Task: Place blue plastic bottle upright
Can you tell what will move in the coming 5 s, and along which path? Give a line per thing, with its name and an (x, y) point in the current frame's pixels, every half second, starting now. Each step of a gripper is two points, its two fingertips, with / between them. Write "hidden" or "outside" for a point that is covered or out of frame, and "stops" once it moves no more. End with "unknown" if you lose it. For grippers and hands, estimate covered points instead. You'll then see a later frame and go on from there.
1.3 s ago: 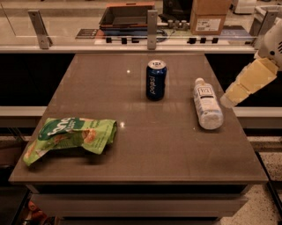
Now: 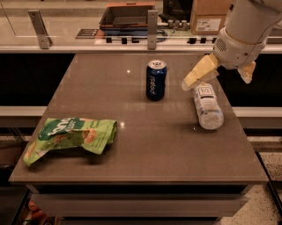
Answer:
clear plastic bottle with white cap: (208, 105) (208, 105) (208, 105) (203, 103) (198, 102) (197, 103) (198, 103) (199, 104) (207, 102) (218, 96) (228, 87)
robot gripper with yellow fingers: (184, 87)/(248, 82) (180, 90)/(240, 90) (176, 92)/(233, 97) (177, 97)/(220, 104) (182, 105)/(210, 108) (183, 110)/(209, 111) (184, 111)/(211, 111) (187, 111)/(213, 111) (194, 110)/(220, 109) (204, 106)/(229, 106) (213, 98)/(235, 97)

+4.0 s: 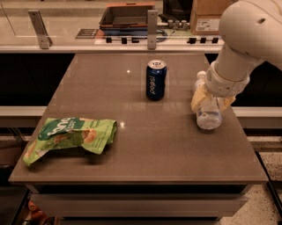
clear plastic bottle with white cap: (207, 102) (218, 96) (228, 87) (237, 77) (247, 67) (243, 58) (240, 49) (234, 44) (224, 47) (214, 53) (207, 64)
robot gripper with yellow fingers: (194, 110)/(220, 109) (204, 106)/(229, 106) (213, 98)/(235, 97) (220, 88)/(238, 85) (228, 79)/(241, 73) (225, 73)/(237, 66) (222, 68)/(234, 60) (217, 65)/(228, 57) (208, 69)/(220, 59) (200, 75)/(213, 63) (195, 86)/(208, 73)

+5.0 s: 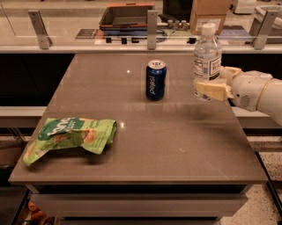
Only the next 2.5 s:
clear plastic bottle with white cap: (207, 64) (205, 72) (206, 76) (207, 79) stops
robot gripper with yellow fingers: (195, 86)/(208, 73) (194, 92)/(207, 80) (193, 96)/(208, 83) (194, 97)/(208, 86) (194, 98)/(208, 87) (193, 100)/(209, 88)

